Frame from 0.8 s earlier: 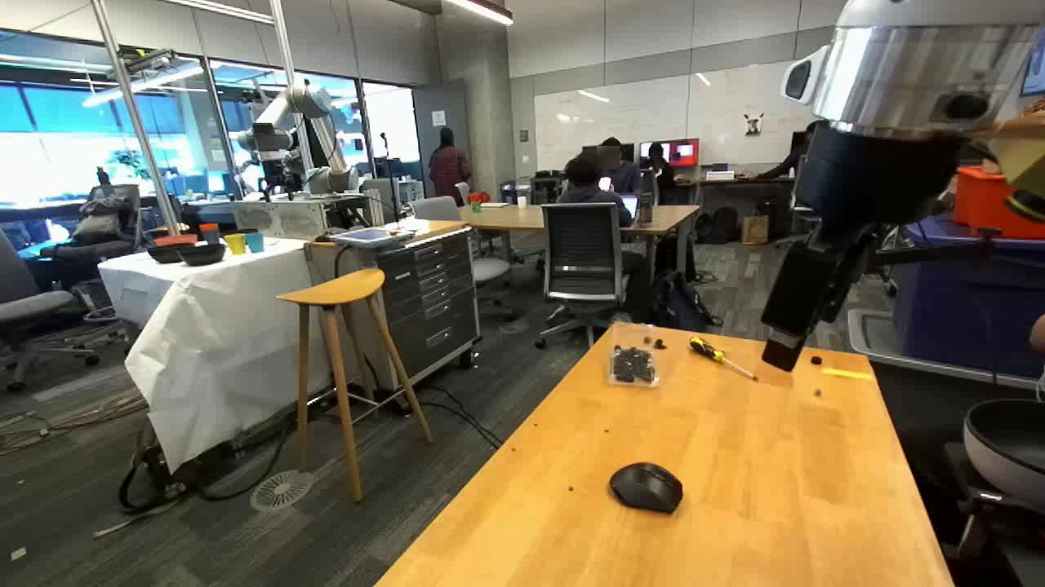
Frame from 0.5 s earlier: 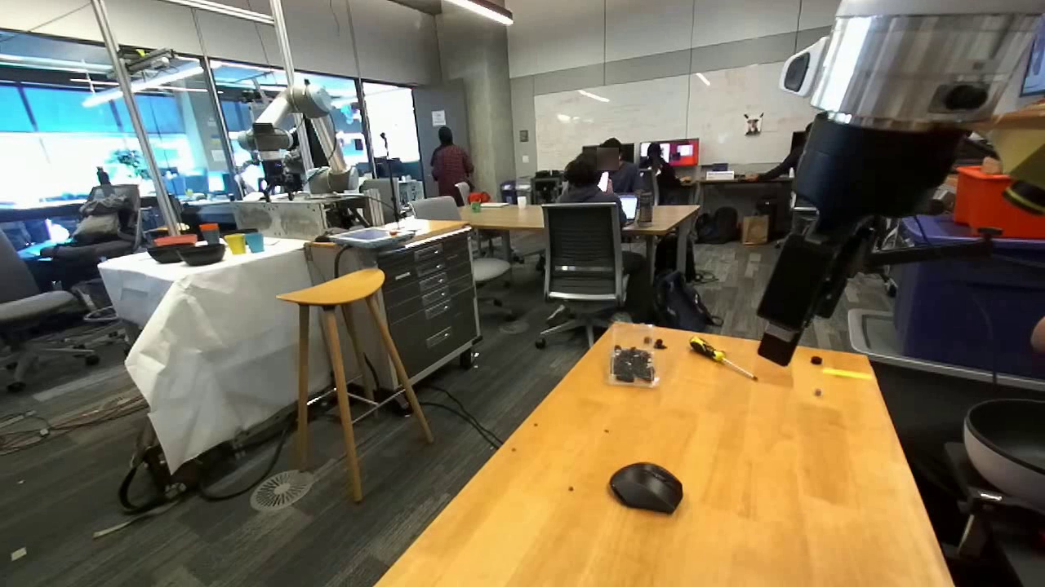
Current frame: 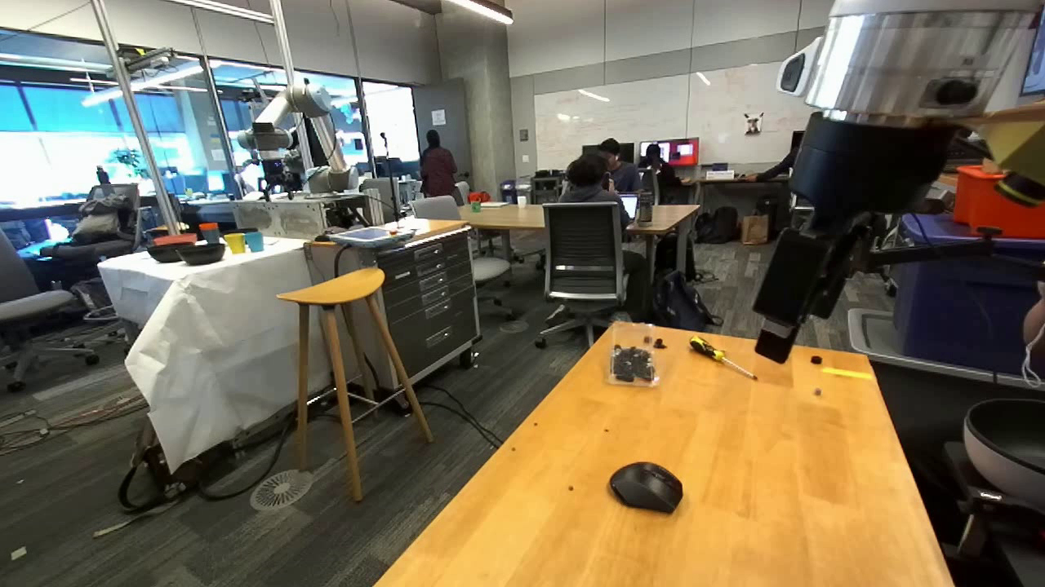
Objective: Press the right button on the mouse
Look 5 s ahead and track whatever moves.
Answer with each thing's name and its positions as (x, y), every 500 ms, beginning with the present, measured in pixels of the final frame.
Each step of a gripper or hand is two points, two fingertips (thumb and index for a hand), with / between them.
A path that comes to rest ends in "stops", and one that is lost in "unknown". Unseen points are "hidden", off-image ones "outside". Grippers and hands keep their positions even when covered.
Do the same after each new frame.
operator's hand: outside (993, 215)/(980, 227) (977, 220)/(963, 231) (954, 228)/(938, 238) (929, 240)/(911, 251) (909, 267)/(893, 274) (901, 292)/(886, 295) (917, 318)/(899, 319) (932, 343)/(910, 342) (936, 359)/(913, 356) (934, 370)/(912, 367)
gripper: (811, 312)/(769, 353) (751, 243)/(691, 250) (694, 189)/(629, 178) (693, 183)/(658, 179) (707, 177)/(706, 178) (676, 207)/(675, 207) (638, 242)/(637, 242) (637, 287)/(636, 288) (658, 333)/(657, 333) (669, 373)/(668, 374) (653, 410)/(652, 410)

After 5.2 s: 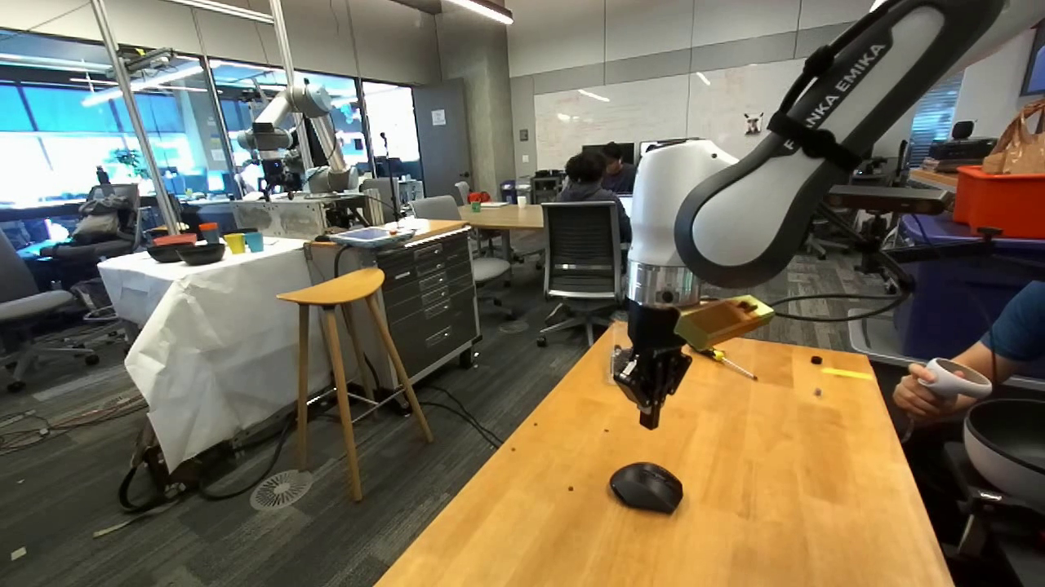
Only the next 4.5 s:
operator's hand: (932, 375)/(911, 372) (923, 391)/(903, 388) (923, 409)/(903, 406) (924, 426)/(903, 423) (926, 436)/(906, 430) (948, 413)/(925, 409) (955, 343)/(933, 342) (952, 293)/(931, 295) (960, 260)/(938, 264) (965, 238)/(942, 243)
gripper: (650, 424)/(649, 424) (652, 435)/(651, 435) (659, 442)/(658, 443) (668, 459)/(667, 460) (675, 473)/(674, 474) (674, 473)/(674, 473) (664, 473)/(663, 474) (648, 419)/(647, 420) (635, 338)/(632, 338) (636, 289)/(627, 290)

